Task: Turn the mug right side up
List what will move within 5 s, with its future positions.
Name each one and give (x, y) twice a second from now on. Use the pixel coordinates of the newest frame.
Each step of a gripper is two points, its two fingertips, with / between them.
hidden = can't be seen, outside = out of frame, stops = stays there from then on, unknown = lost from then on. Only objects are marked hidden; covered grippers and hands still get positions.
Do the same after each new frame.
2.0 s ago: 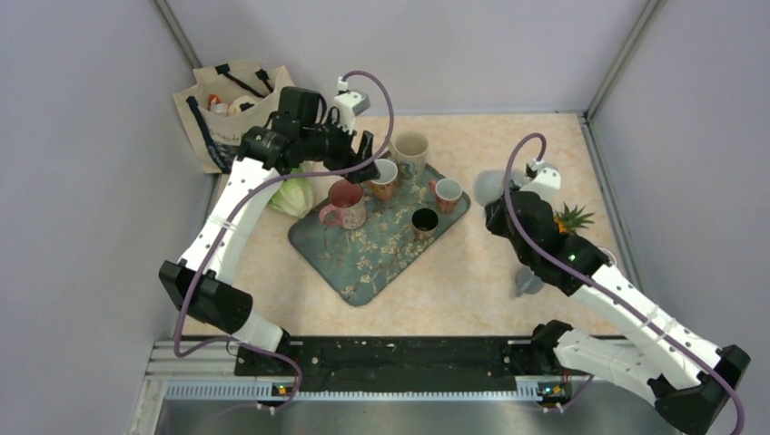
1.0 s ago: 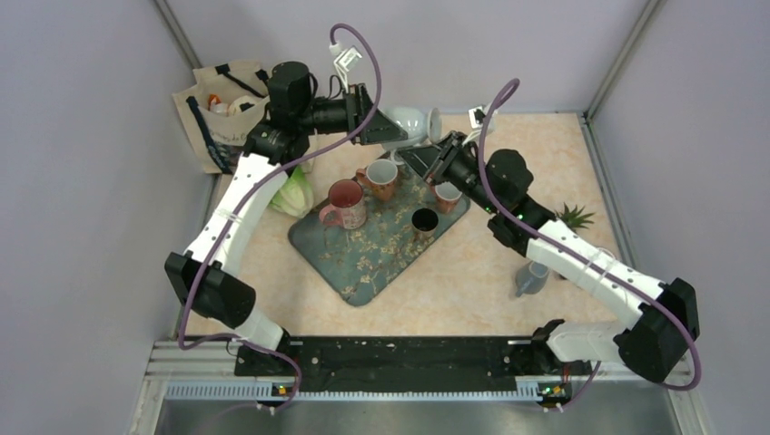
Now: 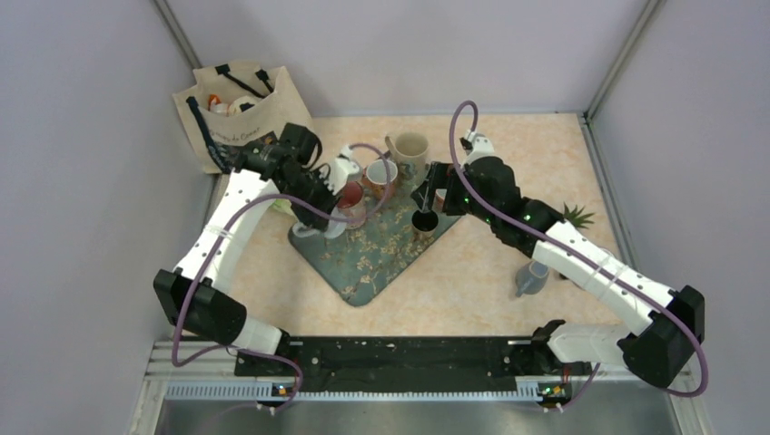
pale blue footed mug: (325, 222) (320, 242) stops
small grey-blue mug: (531, 278) (531, 278) (531, 278) hidden hidden hidden hidden (467, 199) (451, 185) (435, 167) (422, 157)
robot's left gripper: (324, 225)/(326, 227) (328, 253)/(329, 256) (328, 247)/(331, 258) (345, 229)/(350, 248) (355, 227)/(362, 245) (357, 226)/(364, 244) (357, 226)/(364, 245) (362, 197)/(378, 211) (406, 180)/(415, 182) (415, 169)/(419, 169) (419, 162)/(419, 162)
robot's right gripper: (413, 194)/(445, 193) (451, 191)/(486, 198) (495, 217)/(533, 231) (517, 237)/(550, 261) (518, 269)/(543, 289) (523, 269)/(536, 280) (523, 274)/(526, 275) (491, 236)/(493, 238) (435, 188)/(436, 188) (421, 184)/(423, 184) (413, 179)/(418, 179)

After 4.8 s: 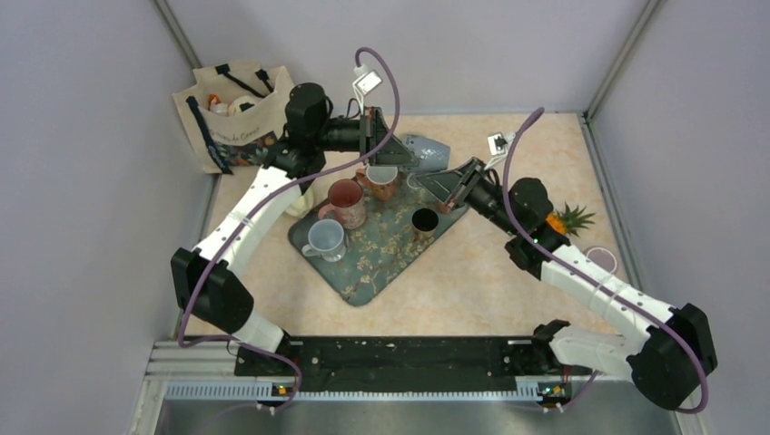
small grey-blue mug: (424, 155) hidden hidden hidden hidden (377, 226) stops
lilac mug with black handle: (594, 266) (594, 266) (594, 266) (593, 266) (592, 267) (591, 268) (578, 270) (542, 275) (507, 284) (500, 286) (481, 273)
robot's left gripper: (420, 161)/(420, 161) (400, 173)/(402, 173) (391, 225)/(392, 227) (380, 241)/(380, 242) (380, 233)/(383, 245) (386, 221)/(394, 245) (369, 209)/(380, 233) (360, 202)/(373, 226) stops
robot's right gripper: (416, 176)/(417, 176) (410, 202)/(434, 204) (479, 196)/(516, 208) (547, 211)/(582, 233) (591, 222)/(620, 252) (621, 242)/(640, 277) (601, 248)/(614, 268) (545, 247)/(559, 257) (483, 247)/(506, 252) (505, 246)/(535, 264) (497, 273)/(513, 289)

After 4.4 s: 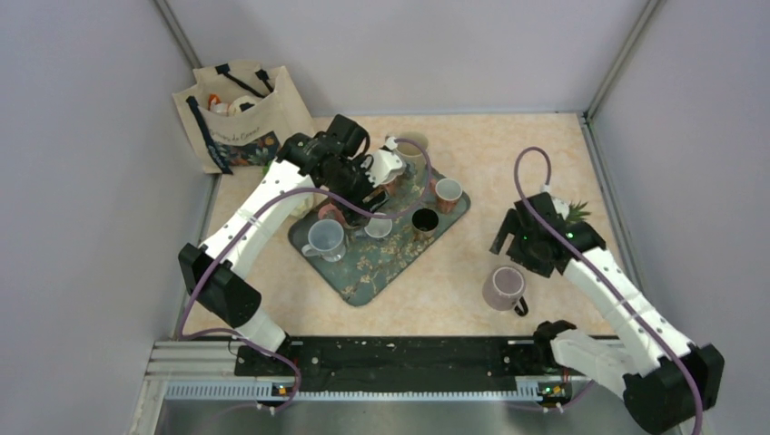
lilac mug with black handle: (504, 288) (485, 276) (465, 263) (448, 252) (453, 247) (458, 242) (440, 196) (403, 160) (395, 160) (384, 196) (367, 237)
robot's left gripper: (353, 201)/(367, 224) (355, 202)/(368, 225) (355, 201)/(368, 224) (355, 199)/(368, 223) (344, 194)/(359, 214) (342, 195)/(361, 215) (370, 175)/(382, 185) (381, 167)/(387, 172) (393, 163)/(393, 163) (388, 221)/(388, 223) (361, 273)/(361, 274)
robot's right gripper: (496, 250)/(528, 265) (501, 273)/(523, 293) (463, 252)/(476, 267) (457, 255)/(483, 259) (451, 268)/(470, 263) (468, 265)/(471, 265) (431, 217)/(433, 217) (397, 190)/(398, 190) (387, 184)/(389, 185) (421, 215)/(451, 214) (471, 220)/(508, 228)

